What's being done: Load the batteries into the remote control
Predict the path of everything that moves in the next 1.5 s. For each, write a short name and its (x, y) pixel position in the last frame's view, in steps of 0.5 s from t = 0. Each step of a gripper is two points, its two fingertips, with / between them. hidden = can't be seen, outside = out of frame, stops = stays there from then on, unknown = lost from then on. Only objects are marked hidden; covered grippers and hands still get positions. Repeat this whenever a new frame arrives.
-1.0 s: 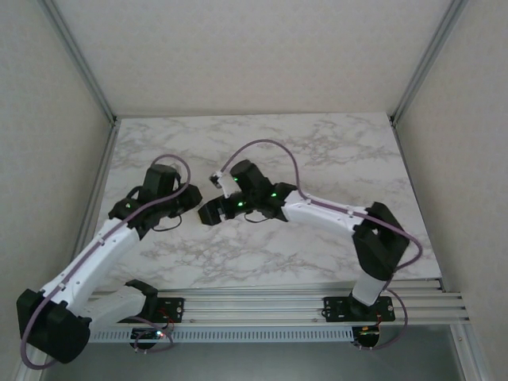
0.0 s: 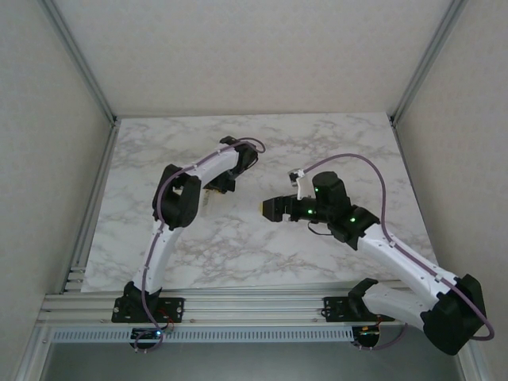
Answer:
robot's left gripper: (207, 189)/(212, 191) (210, 177)/(237, 179) (137, 205)/(165, 194) (130, 193)/(156, 183)
robot's right gripper: (261, 205)/(280, 202) (314, 192)/(341, 198) (342, 192)/(368, 199) (333, 184)/(359, 187)

